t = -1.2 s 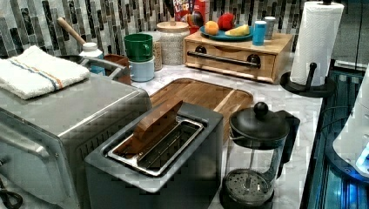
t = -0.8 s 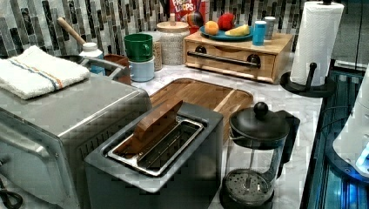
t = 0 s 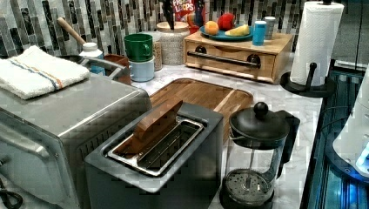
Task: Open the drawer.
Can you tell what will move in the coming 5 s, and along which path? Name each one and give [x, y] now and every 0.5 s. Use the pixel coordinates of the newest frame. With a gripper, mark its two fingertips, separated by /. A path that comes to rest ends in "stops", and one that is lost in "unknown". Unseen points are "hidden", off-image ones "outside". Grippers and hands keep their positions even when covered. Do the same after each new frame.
robot gripper: [172, 29]/[180, 17] [184, 35]/[192, 23] [195, 41]/[203, 29] [202, 44]/[211, 32] [199, 42]/[206, 29] [204, 47]/[210, 35] [214, 59]/[220, 47] [212, 64]/[221, 52] [211, 68]/[221, 57] [209, 71]/[222, 61] [206, 72]/[220, 62]

